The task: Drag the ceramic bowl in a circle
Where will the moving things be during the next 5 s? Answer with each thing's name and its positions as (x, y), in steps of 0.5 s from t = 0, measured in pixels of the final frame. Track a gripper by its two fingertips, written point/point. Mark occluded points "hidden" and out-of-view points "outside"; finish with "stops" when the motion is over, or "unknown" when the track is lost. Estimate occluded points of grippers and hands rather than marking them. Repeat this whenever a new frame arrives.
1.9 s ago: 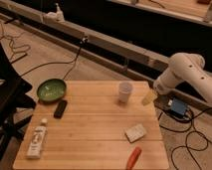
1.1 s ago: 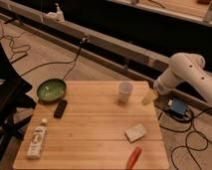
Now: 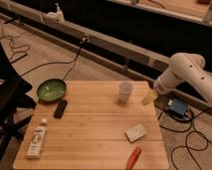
robot's right gripper: (145, 104)/(157, 92) (146, 103)/(155, 88) (134, 103)/(134, 82) (104, 115)/(101, 94) (104, 115)/(101, 94) (105, 111)/(104, 91) (95, 105)/(94, 88) (83, 102)/(81, 86) (80, 102)/(78, 86) (79, 100)/(78, 84) (73, 100)/(71, 85)

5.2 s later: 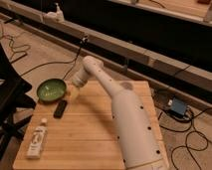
green ceramic bowl: (52, 91) (52, 91) (52, 91) (52, 90) (52, 89) (52, 87) (52, 86) (59, 84) (69, 82) (79, 84) (86, 88)
robot's right gripper: (70, 101)/(68, 86) (66, 101)/(62, 86) (64, 103)/(58, 89) (63, 104)/(58, 92) (60, 99)/(58, 95) (60, 98)/(58, 96) (57, 94)/(56, 91) (62, 93)/(61, 90) (74, 91)/(74, 88) (81, 93)/(81, 91) (90, 98)/(90, 96)

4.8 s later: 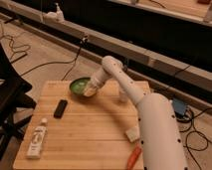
green ceramic bowl: (83, 87) (87, 89) (76, 88) (76, 87) (76, 87) (69, 88) (67, 90) (75, 88) (69, 87) (67, 89) (72, 90)
robot's right gripper: (87, 97)/(86, 94) (90, 96)/(90, 94) (75, 97)/(75, 94) (75, 103)/(75, 100) (81, 97)/(80, 95) (71, 97)/(71, 95) (69, 102)/(68, 99) (80, 97)/(79, 94) (73, 96)/(72, 93) (67, 102)/(66, 99) (77, 101)/(76, 99)

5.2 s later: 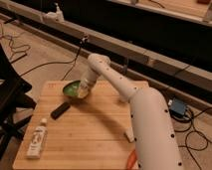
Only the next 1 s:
green ceramic bowl: (76, 90) (69, 87) (61, 91)
robot's right gripper: (80, 99)/(80, 96) (72, 97)/(71, 94) (66, 102)/(65, 100)

